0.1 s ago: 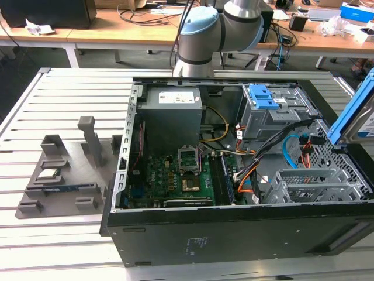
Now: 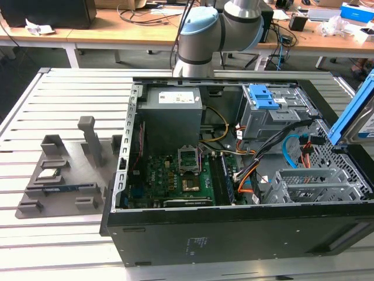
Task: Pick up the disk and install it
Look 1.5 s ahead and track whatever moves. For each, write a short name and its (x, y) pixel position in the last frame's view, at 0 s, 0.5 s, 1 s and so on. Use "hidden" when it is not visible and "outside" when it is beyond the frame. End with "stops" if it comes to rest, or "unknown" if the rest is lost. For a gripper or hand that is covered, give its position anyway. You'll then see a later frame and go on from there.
hard disk in blue caddy: (361, 113) (364, 121) (366, 128) (368, 134)

